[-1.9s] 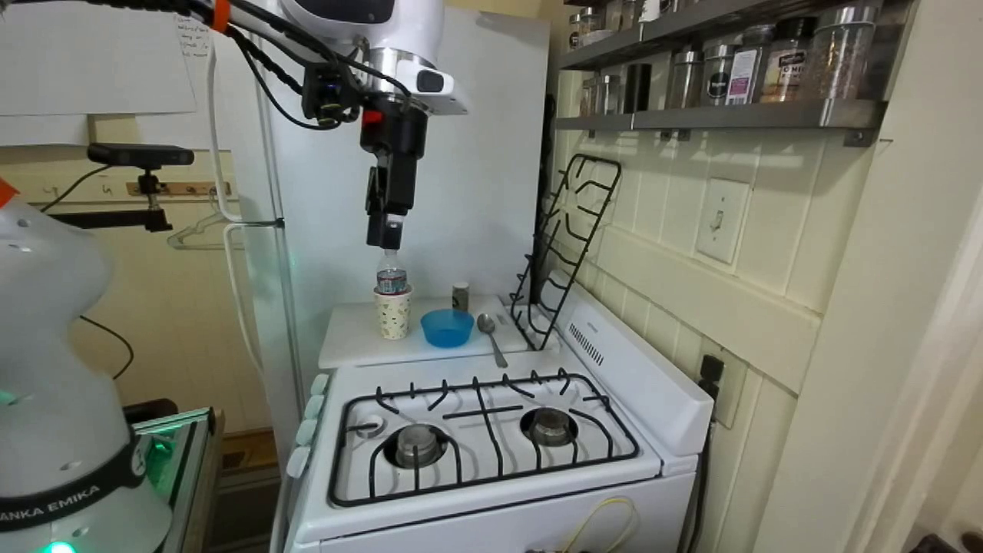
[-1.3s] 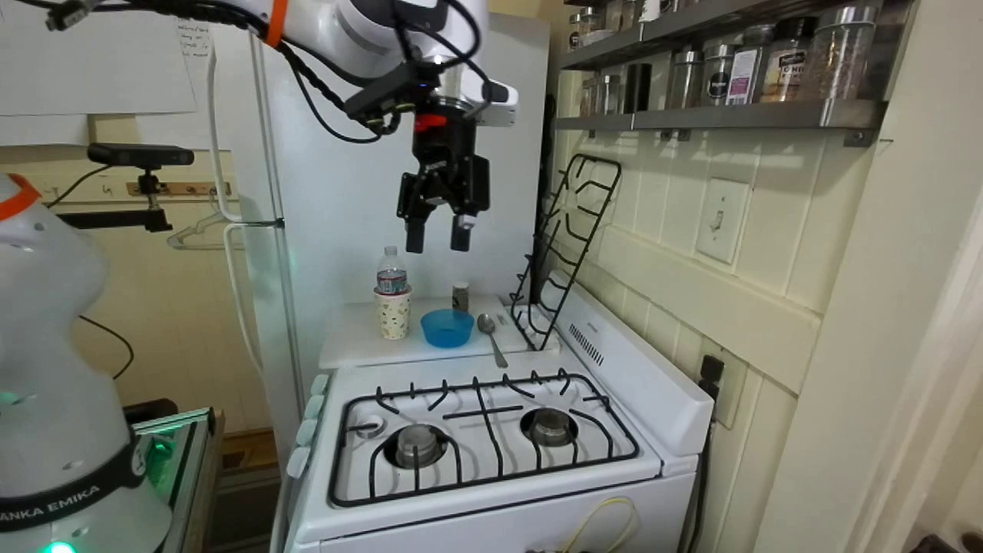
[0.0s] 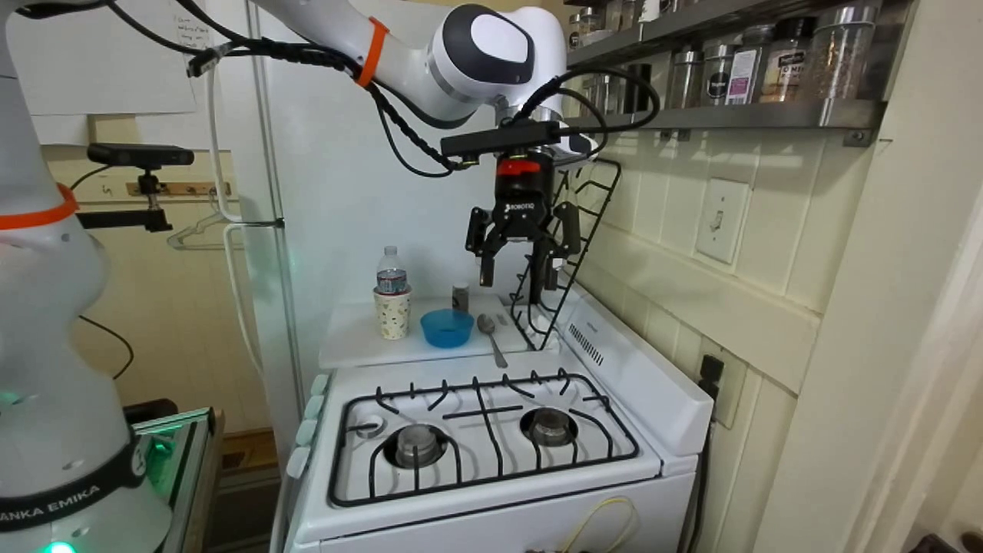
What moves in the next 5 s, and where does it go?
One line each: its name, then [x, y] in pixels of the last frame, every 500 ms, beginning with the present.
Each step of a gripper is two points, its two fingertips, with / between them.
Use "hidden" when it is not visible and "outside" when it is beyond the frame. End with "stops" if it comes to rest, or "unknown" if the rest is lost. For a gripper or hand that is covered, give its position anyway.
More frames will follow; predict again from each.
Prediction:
gripper: [550, 290]/[490, 288] [546, 292]/[486, 289] [469, 332]/[416, 322] [458, 340]/[408, 335] [458, 341]/[408, 336] [479, 331]/[432, 332] [529, 312]/[489, 324] [519, 306]/[481, 315] [526, 320]/[489, 327] [514, 324]/[484, 329] [499, 322]/[473, 326]

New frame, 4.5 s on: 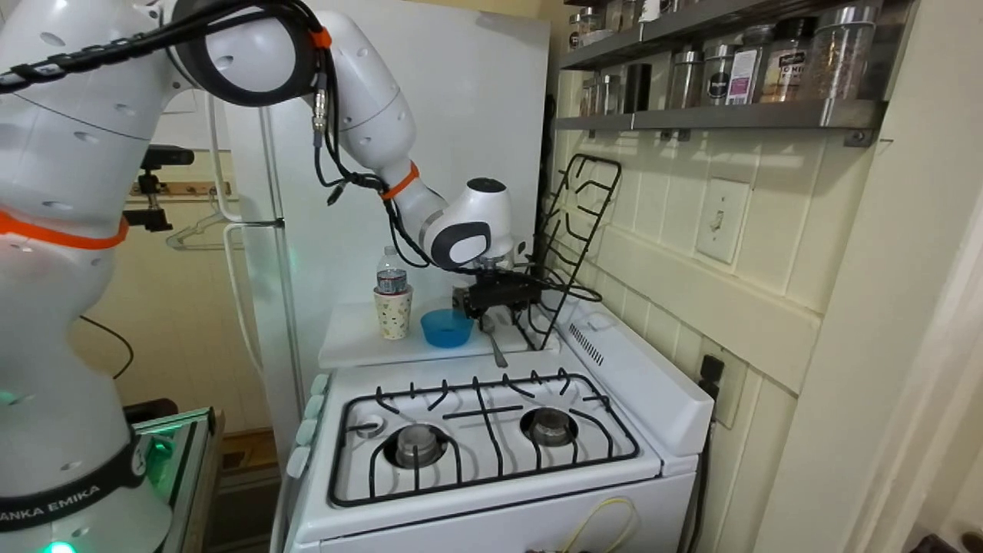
metal spoon: [491, 338] [491, 338] [491, 338] [491, 338] [491, 338] [491, 338] [491, 338] [492, 338] [494, 333] [499, 296] [493, 249]
gripper: [512, 323]/[482, 328] [499, 322]/[473, 327] [504, 337]/[479, 340] [502, 335]/[477, 339] [504, 320]/[480, 325] [514, 329]/[491, 333] [507, 335]/[486, 337] [498, 341]/[487, 343] [493, 339]/[490, 339] [499, 293]/[496, 294] [494, 243]/[491, 244]

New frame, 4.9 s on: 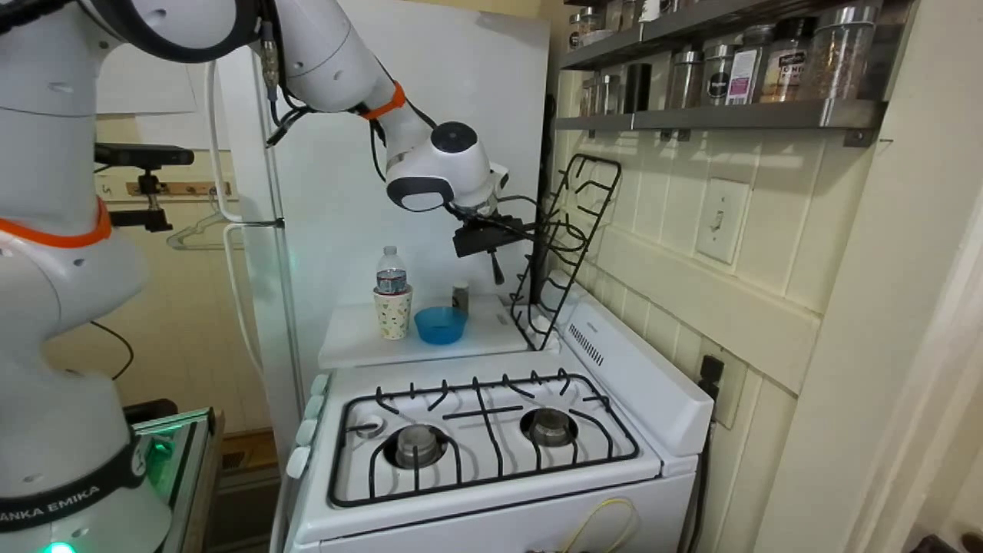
metal spoon: [491, 255] [502, 214] [485, 212] [460, 232] [455, 234] [462, 229] [462, 226] [462, 226] [456, 234] [440, 239] [419, 241]
gripper: [493, 249]/[489, 250] [507, 206]/[503, 207] [486, 195]/[482, 197] [457, 230]/[454, 232] [455, 232]/[451, 233] [464, 234]/[461, 235] [464, 231]/[460, 232] [464, 230]/[459, 231] [459, 233]/[455, 233] [435, 245]/[431, 243] [418, 242]/[414, 240]

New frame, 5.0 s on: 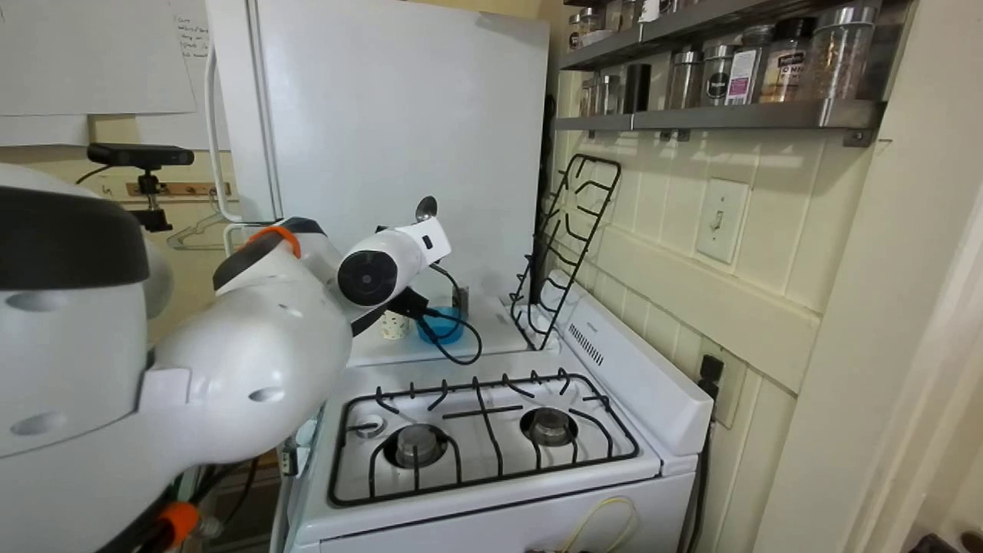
metal spoon: [419, 241] [417, 244] [414, 248] [413, 252] [413, 254] [402, 247] [398, 253] [400, 255] [397, 245] [407, 252] [404, 249]
gripper: [418, 242]/[414, 240] [413, 248]/[409, 246] [400, 238]/[396, 236] [412, 253]/[409, 251] [414, 255]/[410, 253] [402, 245]/[398, 244] [397, 257]/[393, 256] [408, 256]/[403, 255] [400, 246]/[396, 245] [412, 249]/[408, 249] [407, 250]/[403, 250]

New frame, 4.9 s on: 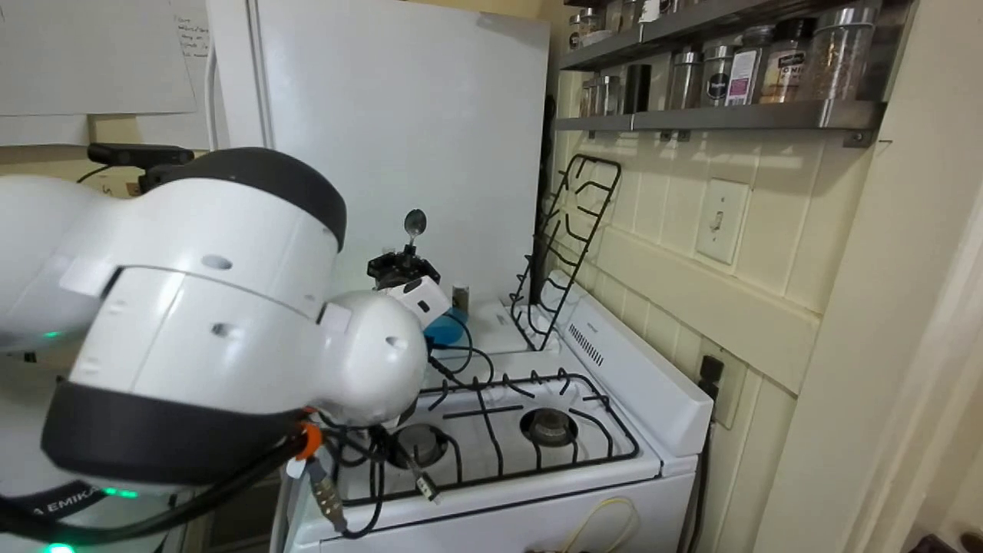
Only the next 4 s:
gripper: [410, 251]/[406, 250] [401, 243]/[396, 243] [400, 247]/[396, 247] [395, 247]/[391, 247] [397, 249]/[392, 249] [398, 253]/[394, 253] [405, 257]/[384, 255] [433, 263]/[391, 260] [447, 225]/[406, 233]

